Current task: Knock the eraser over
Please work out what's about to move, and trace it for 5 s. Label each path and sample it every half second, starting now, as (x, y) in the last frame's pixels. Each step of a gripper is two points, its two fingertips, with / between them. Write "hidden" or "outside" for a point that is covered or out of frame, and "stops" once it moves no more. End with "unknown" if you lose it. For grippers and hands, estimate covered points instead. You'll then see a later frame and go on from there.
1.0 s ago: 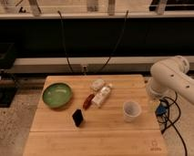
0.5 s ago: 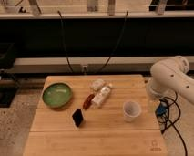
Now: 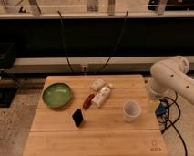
black eraser: (78, 118) (78, 118) (78, 118) (78, 118) (78, 118) (78, 118) (78, 118) (78, 118) (78, 118) (78, 118) (72, 116)
robot's right gripper: (150, 113)/(144, 91) (143, 119)/(136, 97) (138, 123)/(129, 101) (127, 126)/(116, 105) (123, 128)/(111, 107) (115, 130)/(102, 109) (109, 128)/(99, 114) (103, 125)/(99, 120) (92, 124)/(91, 122) (84, 122)/(83, 120) (80, 121)/(79, 119)

